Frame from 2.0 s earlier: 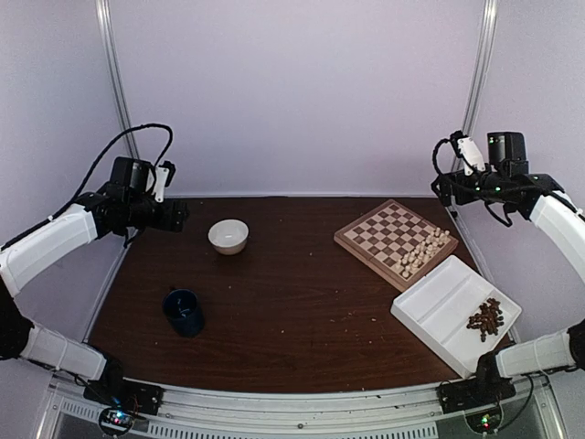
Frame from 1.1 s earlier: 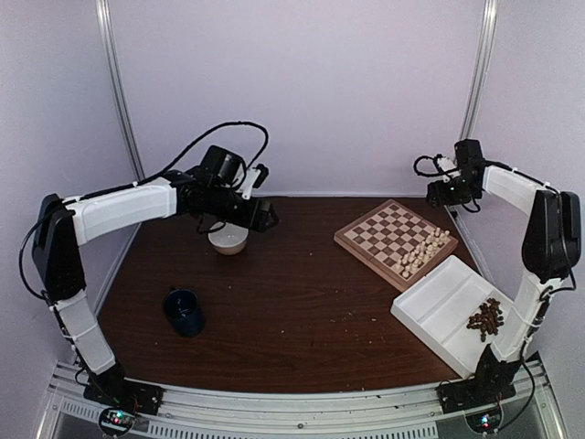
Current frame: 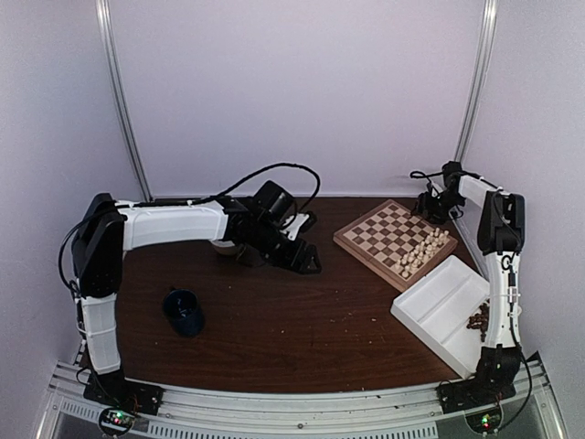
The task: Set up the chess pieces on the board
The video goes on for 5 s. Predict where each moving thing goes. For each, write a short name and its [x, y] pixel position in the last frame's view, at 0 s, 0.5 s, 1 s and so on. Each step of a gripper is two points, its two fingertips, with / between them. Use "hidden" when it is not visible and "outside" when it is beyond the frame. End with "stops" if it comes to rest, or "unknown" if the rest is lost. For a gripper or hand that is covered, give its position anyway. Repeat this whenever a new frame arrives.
wooden chessboard: [395, 243] [366, 256] [334, 276] [313, 308] [310, 320] stops
white plastic tray: [455, 314] [455, 314] [455, 314] [455, 314] [455, 314] [455, 314] [455, 314] [446, 308] [439, 303] [423, 287] [419, 282]
dark chess piece: [489, 313] hidden hidden hidden hidden [489, 313] [489, 313] [481, 304] [475, 299] [457, 297] [450, 294]
dark chess piece: hidden hidden hidden hidden hidden [494, 307] [493, 307] [484, 298] [479, 294] [463, 293] [456, 292]
robot's left gripper: [299, 266]/[320, 271] [287, 272]/[309, 277] [267, 282]/[291, 286] [224, 253]/[252, 256] [215, 247]/[243, 252] [224, 243]/[251, 253] [231, 247]/[257, 257] [228, 253]/[254, 263] stops
robot's right gripper: [412, 214]/[425, 221] [384, 216]/[398, 222] [332, 233]/[346, 237] [299, 260]/[314, 262] [297, 235]/[315, 233] [421, 250]/[434, 244] [444, 282]/[449, 280] [424, 272]/[429, 270] [405, 293]/[409, 291] [376, 269]/[378, 268] [374, 256]/[377, 254]

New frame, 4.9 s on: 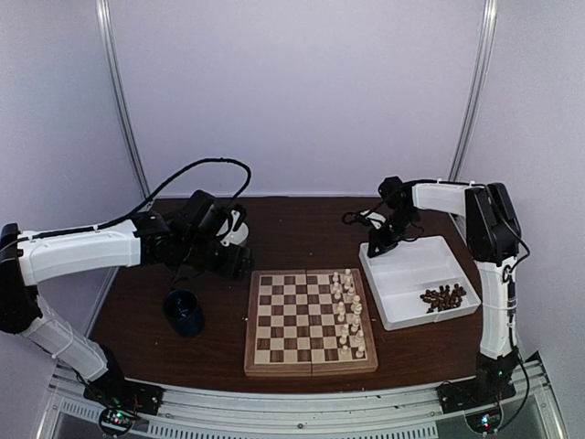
dark chess piece: [450, 294] [450, 294] [450, 294] [450, 294] [450, 295] [450, 296] [452, 293] [448, 279] [427, 254] hidden hidden
robot's left gripper: [227, 256]/[253, 265] [237, 256]/[262, 267] [253, 258]/[276, 268] [254, 259]/[277, 268] [256, 258]/[279, 267] [257, 261]/[280, 269] [259, 261]/[282, 270] [281, 259]/[301, 266] [343, 257]/[361, 276] [385, 236]/[396, 263] [405, 237]/[412, 260]
robot's right gripper: [371, 255]/[373, 254] [419, 247]/[431, 238] [451, 285]/[460, 280] [448, 295]/[455, 292] [445, 298]/[454, 293] [445, 303]/[454, 298] [451, 294]/[456, 292] [447, 281]/[452, 279] [427, 244]/[431, 244] [409, 241]/[411, 246] [407, 238]/[408, 244]

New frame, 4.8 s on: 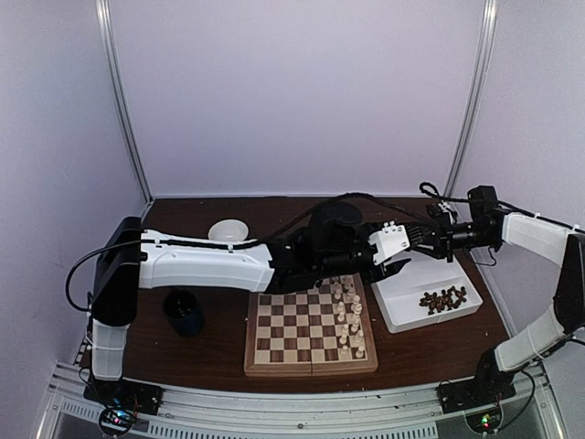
robot's left gripper: [401, 237]/[408, 261] [408, 243]/[413, 263] [412, 239]/[415, 252] [407, 240]/[410, 250] [406, 241]/[408, 247] [355, 237]/[358, 244] [280, 301]/[282, 307] [269, 301]/[272, 306] [268, 306]/[271, 310] [263, 301]/[266, 305] [264, 302]/[267, 305]
robot's right gripper: [407, 240]/[408, 245] [408, 236]/[408, 242] [408, 236]/[408, 241] [408, 236]/[408, 241] [409, 231]/[410, 244] [423, 238]/[431, 239] [425, 249]/[435, 246] [425, 253]/[435, 249] [424, 255]/[434, 252] stops

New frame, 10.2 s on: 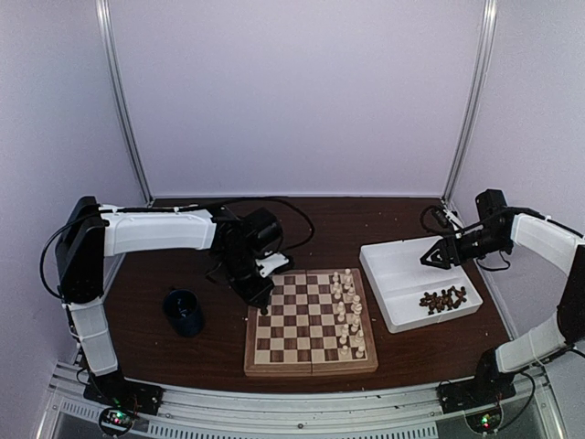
robot's left gripper: [261, 304]/[264, 307] [260, 305]/[263, 308] [261, 304]/[264, 307] [261, 304]/[265, 307] [261, 302]/[265, 306] [259, 301]/[266, 308] [259, 290]/[269, 301] [253, 242]/[268, 260] [238, 211]/[260, 227] [231, 223]/[254, 236] [253, 247]/[269, 258]
robot's right gripper: [422, 261]/[432, 258] [421, 261]/[431, 259] [421, 261]/[431, 259] [421, 261]/[431, 259] [421, 261]/[431, 259] [421, 261]/[431, 259] [421, 261]/[431, 259] [422, 262]/[432, 259] [440, 264]/[453, 254] [448, 282]/[460, 272] [447, 294]/[459, 284]

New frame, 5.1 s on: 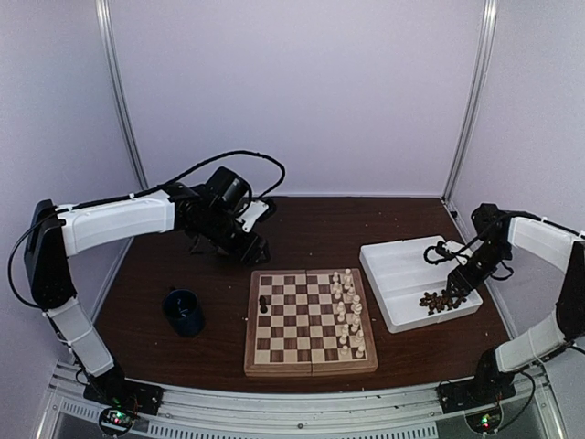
dark chess piece: [458, 294] [458, 294] [458, 294] [458, 294] [458, 293] [460, 289] [460, 283] [437, 256] [415, 228] [394, 227] hidden
robot's left gripper: [252, 250]/[269, 261] [256, 265]/[269, 278] [258, 284]/[268, 298] [257, 284]/[268, 299] [259, 275]/[269, 290] [259, 275]/[269, 289] [260, 274]/[270, 288] [284, 253]/[294, 267] [343, 235]/[356, 257] [371, 217]/[384, 237] [374, 215]/[387, 235]
robot's right gripper: [448, 295]/[460, 285] [447, 295]/[459, 286] [444, 295]/[457, 287] [448, 299]/[463, 289] [453, 294]/[463, 288] [454, 298]/[461, 293] [459, 281]/[462, 279] [440, 258]/[442, 256] [414, 225]/[415, 226] [388, 220]/[388, 223] [386, 216]/[385, 220]

